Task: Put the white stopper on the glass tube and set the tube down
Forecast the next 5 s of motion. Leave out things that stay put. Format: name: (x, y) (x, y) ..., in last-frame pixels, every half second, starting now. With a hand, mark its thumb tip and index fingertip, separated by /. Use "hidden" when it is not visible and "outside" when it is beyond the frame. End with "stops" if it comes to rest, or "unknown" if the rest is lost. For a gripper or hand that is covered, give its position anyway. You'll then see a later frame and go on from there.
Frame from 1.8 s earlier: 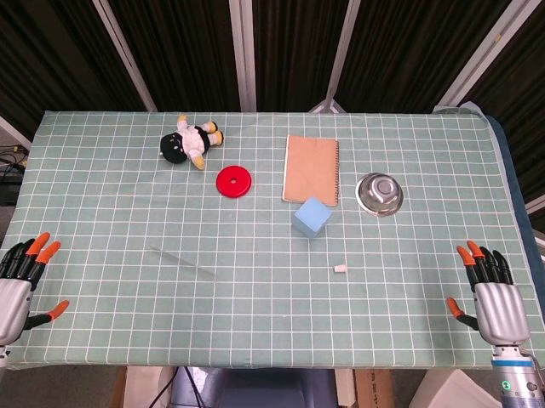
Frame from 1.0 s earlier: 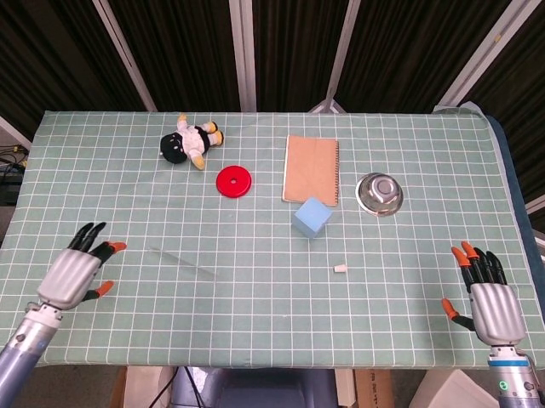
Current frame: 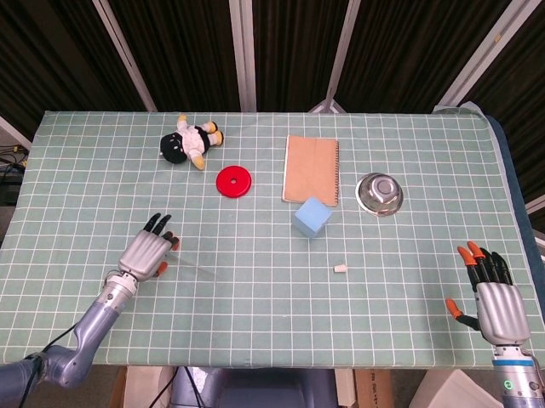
clear glass tube: (182, 261) (182, 261) (182, 261) (192, 256) (201, 244) (201, 235) (195, 230) (188, 229) (185, 228) stops
left robot hand: (165, 263)/(176, 248) (171, 265)/(181, 252) (174, 266)/(182, 254) (181, 257)/(187, 246) (189, 246)/(192, 235) (190, 239)/(192, 227) (184, 234)/(186, 223) (177, 234)/(180, 223) (174, 232)/(177, 222) (173, 230)/(176, 220) (170, 229)/(173, 220)
right robot hand: (448, 300)/(459, 247) (447, 300)/(459, 248) (446, 300)/(458, 248) (445, 301)/(458, 249) (442, 302)/(452, 250) (408, 290)/(406, 243) (361, 286)/(355, 260) (347, 278)/(341, 261) (344, 275)/(339, 260) stops

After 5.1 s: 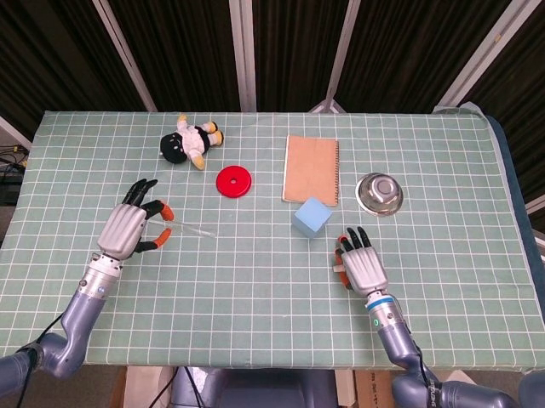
clear glass tube: (181, 226) (185, 229) (206, 228) (221, 225) (220, 224) (232, 224) (239, 224) (244, 226) (248, 227) stops
small white stopper: (339, 269) (338, 250) (333, 225) (316, 212) hidden hidden hidden hidden hidden hidden hidden
left robot hand: (169, 229)/(172, 219) (176, 233)/(177, 222) (199, 236)/(199, 226) (214, 235)/(211, 225) (210, 234)/(207, 225) (222, 234)/(219, 226) (230, 235)/(225, 227) (235, 237)/(231, 229) (238, 239)/(234, 231) stops
right robot hand: (341, 273)/(339, 263) (340, 255)/(338, 244) (336, 229)/(333, 218) (320, 218)/(314, 206) (295, 219)/(289, 209) (291, 215)/(283, 204) (290, 216)/(282, 205) (287, 219)/(279, 206) (286, 220)/(278, 208) stops

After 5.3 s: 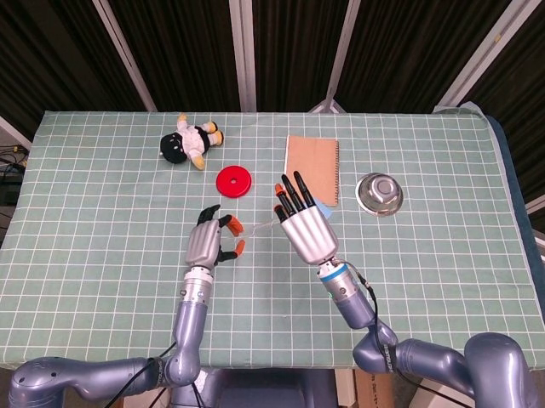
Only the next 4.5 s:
clear glass tube: (254, 229) (255, 230) (252, 230) (247, 233) (247, 245) (258, 258) (255, 260) (249, 257) stops
small white stopper: hidden hidden hidden (282, 227) (282, 241) (293, 260) (290, 262) (284, 259) stops
left robot hand: (244, 241)/(239, 233) (246, 241)/(242, 234) (243, 239)/(239, 232) (237, 240)/(234, 232) (236, 249)/(234, 242) (247, 261)/(247, 252) (244, 262)/(245, 252) (235, 262)/(236, 250) (221, 258)/(221, 233) (209, 251)/(209, 211)
right robot hand: (285, 224)/(277, 211) (284, 226)/(276, 214) (289, 227)/(273, 200) (299, 230)/(279, 195) (310, 230)/(290, 192) (320, 229)/(299, 188) (324, 230)/(304, 188) (325, 231)/(305, 189) (326, 232)/(308, 190) (329, 231)/(315, 190)

